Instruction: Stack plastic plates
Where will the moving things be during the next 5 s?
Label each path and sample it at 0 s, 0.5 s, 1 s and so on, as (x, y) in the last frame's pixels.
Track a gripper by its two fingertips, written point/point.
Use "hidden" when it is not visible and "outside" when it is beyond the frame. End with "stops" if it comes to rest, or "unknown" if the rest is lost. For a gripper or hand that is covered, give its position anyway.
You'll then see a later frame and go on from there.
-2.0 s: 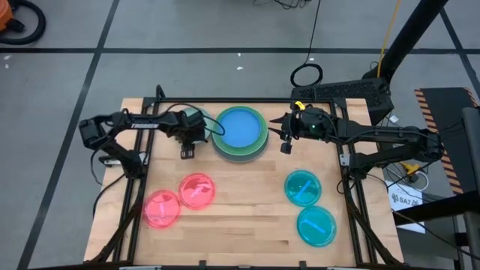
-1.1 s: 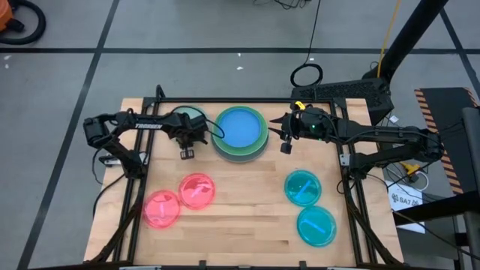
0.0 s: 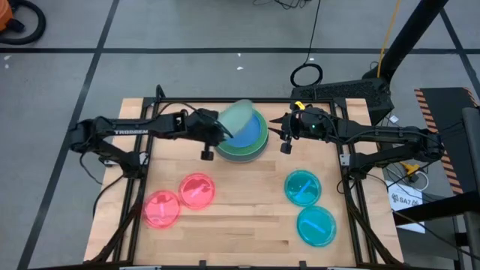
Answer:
robot's left gripper: (226, 139)/(226, 139) (231, 138)/(231, 138) (229, 138)/(229, 139) (228, 137)/(228, 139) (228, 137)/(227, 140) (227, 134)/(226, 140) (221, 134)/(221, 140) (209, 112)/(210, 118) (206, 109)/(207, 115) stops
robot's right gripper: (268, 127)/(269, 121) (268, 127)/(269, 121) (268, 127)/(269, 121) (268, 127)/(269, 121) (268, 127)/(269, 121) (268, 127)/(270, 121) (265, 146)/(267, 142) (277, 186)/(280, 185) (313, 182)/(318, 180) (302, 172)/(305, 168) (294, 172)/(295, 167)

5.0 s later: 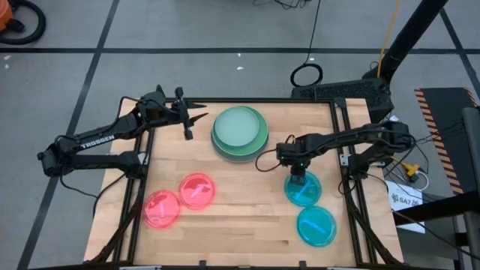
translucent teal plate: (302, 187) (303, 187) (298, 187) (289, 188) (274, 179) (257, 163) (240, 147) (235, 121) (234, 114) (234, 121) (235, 125)
robot's right gripper: (294, 172)/(295, 167) (294, 174)/(294, 169) (292, 175)/(292, 170) (285, 172)/(285, 171) (284, 173)/(284, 173) (270, 167)/(270, 167) (250, 143)/(250, 143) (255, 109)/(255, 109) (248, 105)/(248, 105) (250, 107)/(250, 107) (248, 110)/(251, 108)

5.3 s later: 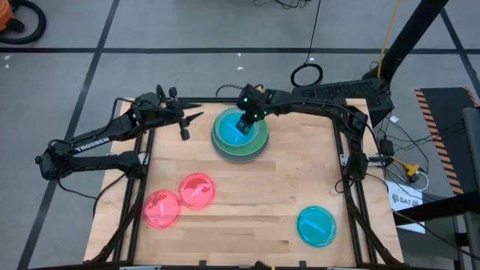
robot's left gripper: (201, 106)/(203, 112) (197, 134)/(198, 140) (199, 148)/(200, 153) (195, 154)/(196, 159) (191, 167)/(191, 173) (194, 168)/(194, 174) stops
robot's right gripper: (241, 120)/(243, 117) (228, 143)/(229, 139) (240, 152)/(240, 148) (265, 134)/(265, 130) (266, 131)/(267, 126) stops

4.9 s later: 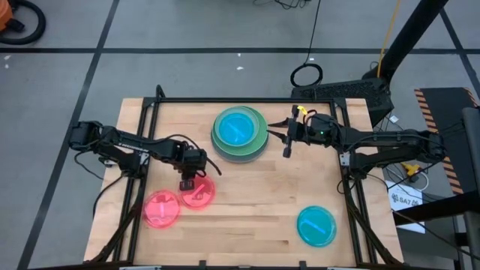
translucent pink plate: (197, 191) (197, 191) (197, 191) (196, 192) (196, 193) (197, 192) (205, 183) (219, 163) (229, 132) (228, 114) (229, 115)
robot's left gripper: (195, 172)/(195, 176) (195, 170)/(195, 179) (196, 173)/(196, 181) (196, 175)/(196, 179) (196, 177)/(196, 178) (195, 177)/(195, 177) (203, 168)/(203, 168) (215, 148)/(215, 148) (219, 118)/(219, 118) (216, 102)/(216, 102) (221, 106)/(221, 107)

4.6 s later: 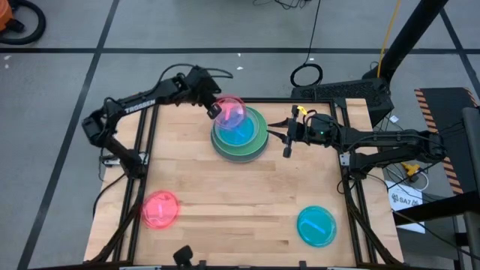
translucent pink plate: (228, 112) (229, 116) (230, 120) (230, 121) (230, 121) (230, 121) (231, 123) (235, 128) stops
robot's left gripper: (216, 100)/(217, 100) (221, 108)/(221, 108) (222, 108)/(222, 108) (222, 108)/(222, 108) (222, 108)/(222, 108) (222, 108)/(222, 108) (222, 108)/(222, 108) (221, 107)/(223, 109) (226, 116)/(227, 118) (227, 126)/(228, 129) (217, 142)/(217, 146)
robot's right gripper: (267, 129)/(268, 125) (267, 129)/(268, 125) (267, 129)/(268, 125) (267, 129)/(268, 125) (267, 129)/(268, 125) (267, 129)/(268, 125) (267, 129)/(268, 125) (267, 129)/(268, 125) (267, 130)/(268, 126) (268, 129)/(269, 125) (255, 155)/(256, 151)

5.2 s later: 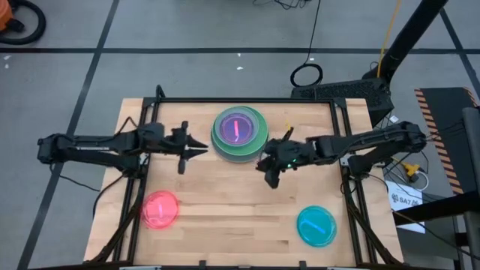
translucent teal plate: (317, 226) (317, 226) (317, 226) (318, 226) (318, 228) (319, 229) (320, 229) (316, 223) (297, 190) (277, 157) (251, 124)
robot's left gripper: (209, 147)/(209, 150) (198, 153)/(197, 157) (198, 155)/(197, 159) (198, 155)/(197, 159) (198, 153)/(198, 157) (198, 153)/(198, 157) (198, 153)/(198, 157) (198, 153)/(198, 157) (198, 152)/(198, 156) (198, 149)/(198, 153) (197, 146)/(197, 150)
robot's right gripper: (256, 168)/(257, 165) (283, 199)/(286, 197) (294, 220)/(297, 218) (295, 221)/(299, 220) (299, 219)/(302, 218) (299, 227)/(302, 226) (296, 225)/(302, 224) (300, 223)/(302, 223) (295, 217)/(295, 217) (277, 176)/(277, 176) (258, 142)/(258, 142)

